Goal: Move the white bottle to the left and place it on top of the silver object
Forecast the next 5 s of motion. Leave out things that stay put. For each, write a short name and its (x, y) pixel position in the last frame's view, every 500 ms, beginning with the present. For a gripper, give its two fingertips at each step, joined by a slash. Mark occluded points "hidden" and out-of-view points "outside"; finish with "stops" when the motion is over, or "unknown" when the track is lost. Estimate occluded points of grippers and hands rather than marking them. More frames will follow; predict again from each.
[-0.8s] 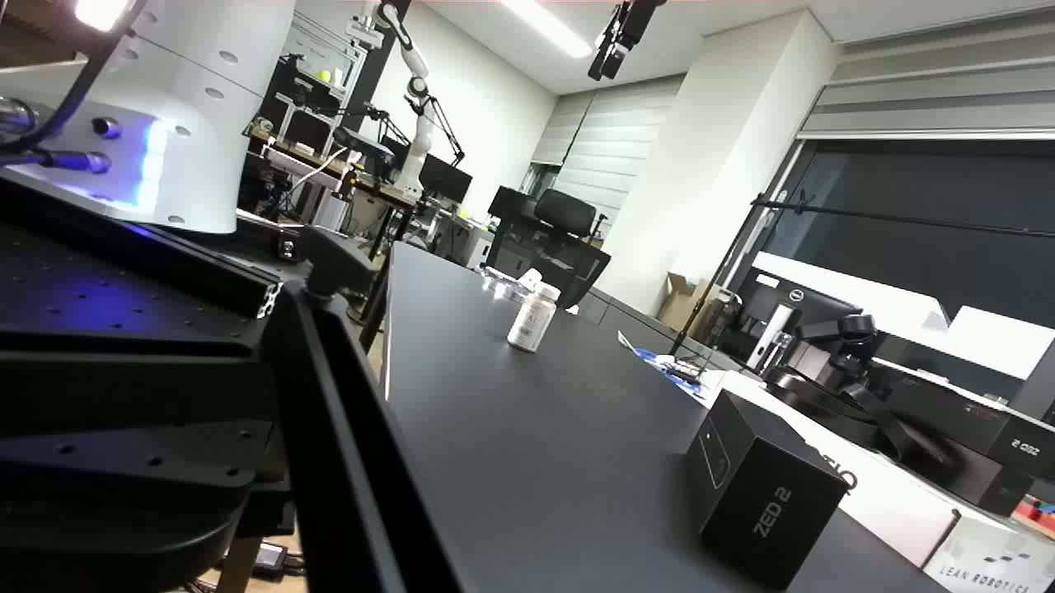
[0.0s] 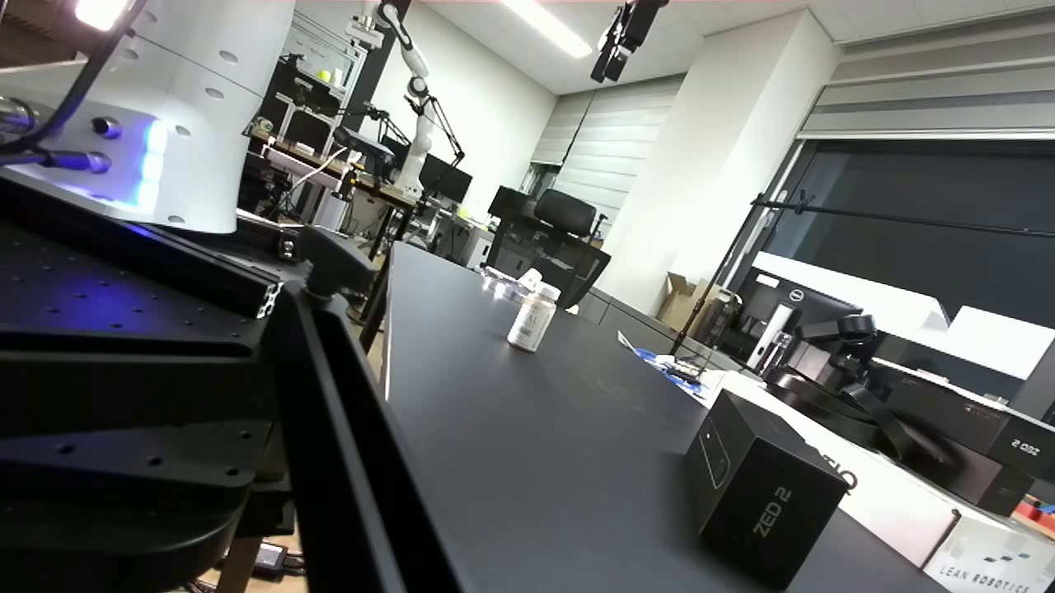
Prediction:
white bottle: (532, 318) (532, 318) (532, 318) (532, 318) (532, 318) (532, 318) (532, 317) (545, 285) (553, 267) (554, 271) (543, 268)
gripper: (611, 80)/(598, 82) (618, 159)/(601, 156) (593, 232)/(577, 224) (580, 258)/(566, 249) (559, 282)/(547, 270) (547, 299)/(535, 284) (541, 307)/(533, 297) (554, 279)/(544, 272) (563, 253)/(551, 247) (565, 258)/(553, 252) (551, 264)/(537, 256)

